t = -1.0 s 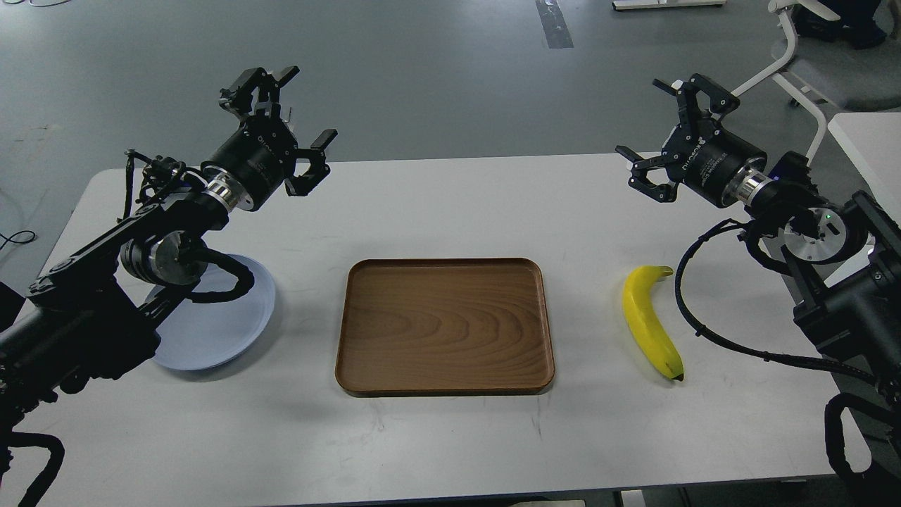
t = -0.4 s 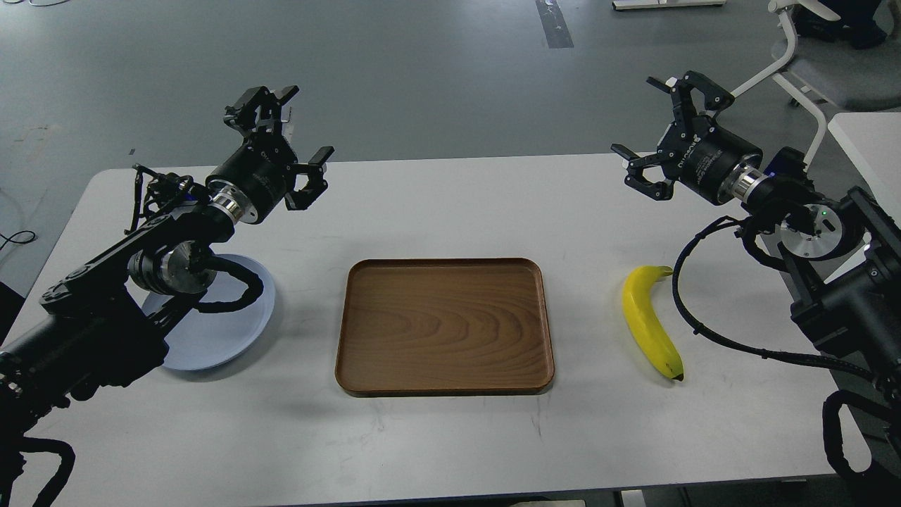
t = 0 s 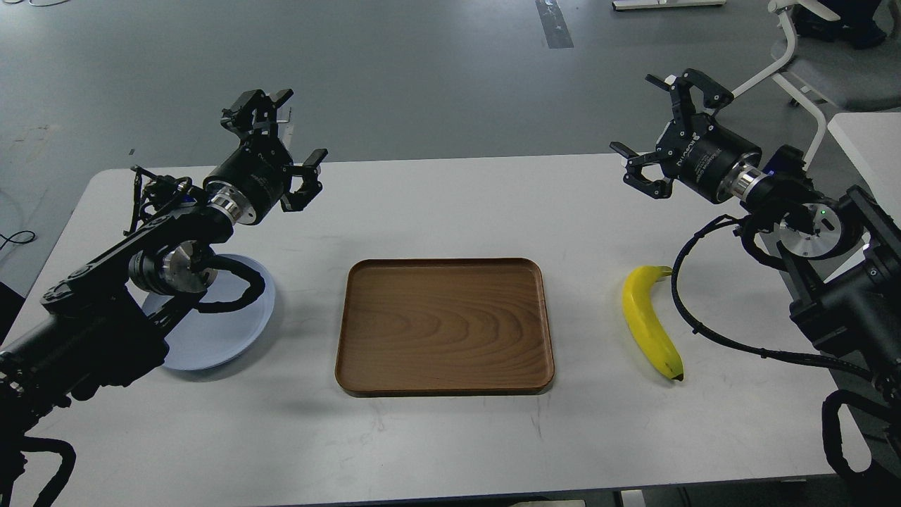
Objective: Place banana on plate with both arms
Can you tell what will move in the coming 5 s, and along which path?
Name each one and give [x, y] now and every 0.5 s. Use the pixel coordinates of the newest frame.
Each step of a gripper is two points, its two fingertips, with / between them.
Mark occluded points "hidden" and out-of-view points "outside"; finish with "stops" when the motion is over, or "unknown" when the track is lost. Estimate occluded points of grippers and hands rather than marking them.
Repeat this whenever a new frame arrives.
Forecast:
light blue plate: [208, 311] [208, 311] [208, 311] [208, 311] [208, 311] [208, 311] [208, 311] [213, 311] [220, 302] [306, 275] [419, 266]
robot's left gripper: [283, 95]/[317, 148] [279, 95]/[312, 148] [293, 89]/[314, 144] [286, 67]/[281, 113] [235, 226]/[190, 217] [191, 282]/[144, 281] [160, 298]/[122, 300] [163, 308]/[163, 308] [159, 291]/[159, 291] [234, 217]/[234, 217] [367, 239]/[367, 239]
robot's right gripper: [651, 80]/[615, 141] [639, 85]/[605, 147] [634, 86]/[601, 148] [635, 87]/[603, 149] [636, 95]/[604, 155] [631, 98]/[599, 159] [637, 101]/[606, 162] [634, 107]/[605, 168] [634, 107]/[605, 168] [648, 98]/[617, 159] [657, 95]/[625, 157]

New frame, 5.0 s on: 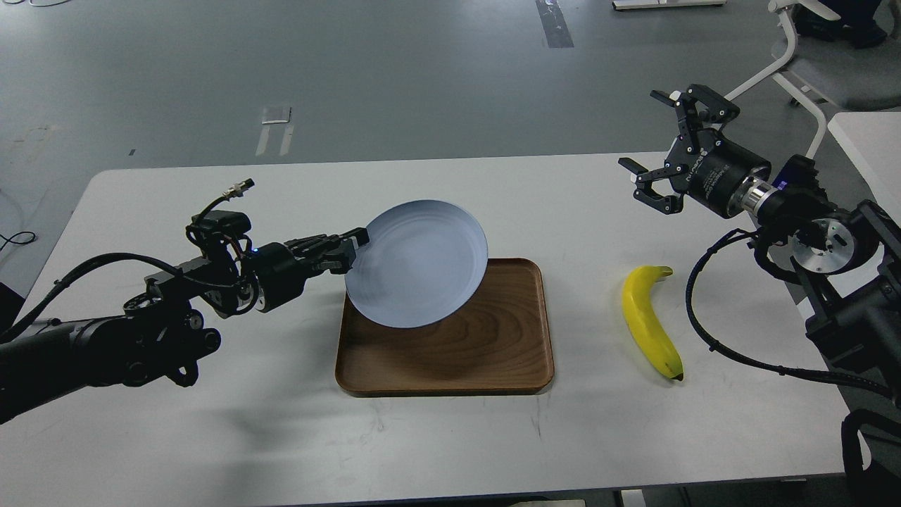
light blue plate: [417, 263] [437, 294] [444, 310] [447, 316] stops
yellow banana: [649, 321] [649, 321] [649, 321] [649, 321] [649, 321] [649, 321] [643, 318] [579, 298] [461, 305] [475, 304] [464, 286]
robot's left gripper: [364, 236]/[364, 236] [395, 269]/[395, 269] [400, 278]/[398, 277] [404, 280]/[370, 269] [345, 73]/[342, 121] [275, 68]/[295, 126] [253, 81]/[274, 138] [249, 95]/[268, 151] [250, 98]/[268, 154] [243, 101]/[262, 156] [239, 102]/[258, 157]
robot's right gripper: [656, 95]/[624, 157] [667, 92]/[634, 153] [662, 92]/[630, 153] [661, 92]/[630, 153] [620, 151]/[648, 190] [617, 281]/[669, 275] [634, 319]/[636, 319] [592, 301]/[592, 301] [453, 325]/[453, 325] [468, 315]/[468, 315] [438, 306]/[479, 279]

